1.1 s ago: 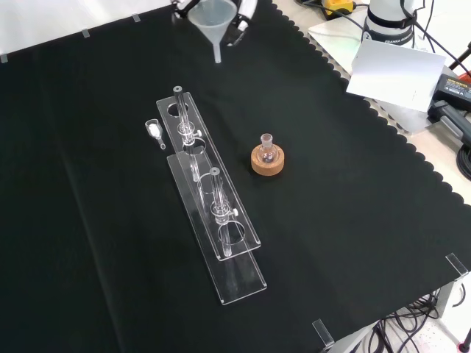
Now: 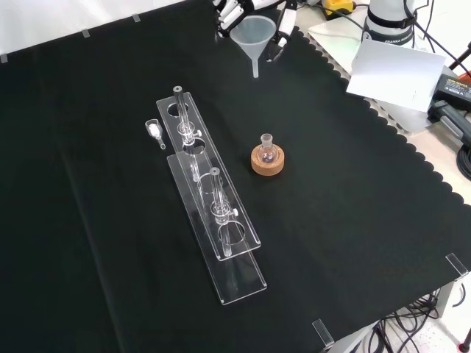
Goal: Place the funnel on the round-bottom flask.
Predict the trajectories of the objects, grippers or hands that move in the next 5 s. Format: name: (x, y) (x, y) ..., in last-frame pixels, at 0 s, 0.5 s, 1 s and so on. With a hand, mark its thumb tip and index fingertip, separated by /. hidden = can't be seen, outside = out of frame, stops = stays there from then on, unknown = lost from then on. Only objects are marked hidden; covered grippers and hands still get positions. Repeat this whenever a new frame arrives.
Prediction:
translucent plastic funnel: (253, 37) (258, 54) (267, 82) (269, 93) (269, 100) (266, 101) (263, 102) (262, 104) (264, 106) stops
white five-fingered robot hand: (269, 59)/(228, 37) (273, 75)/(234, 55) (281, 101)/(242, 82) (284, 112)/(245, 92) (284, 118)/(246, 99) (281, 119)/(243, 101) (277, 121)/(240, 102) (276, 123)/(239, 105) (278, 125)/(240, 107) stops

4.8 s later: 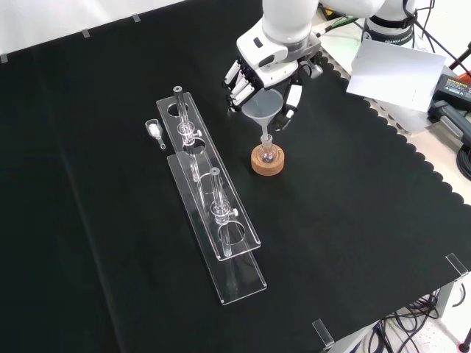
translucent plastic funnel: (263, 110) (265, 110) (264, 112) (264, 115) (263, 117) (262, 118) (262, 119) (262, 119) (263, 120) (265, 122) (267, 123)
white five-fingered robot hand: (277, 128)/(240, 110) (279, 128)/(242, 112) (279, 130)/(242, 115) (278, 134)/(242, 119) (276, 135)/(240, 121) (275, 137)/(240, 122) (276, 137)/(239, 122) (276, 136)/(240, 123) (278, 136)/(241, 125) (282, 136)/(243, 127) (287, 137)/(245, 127)

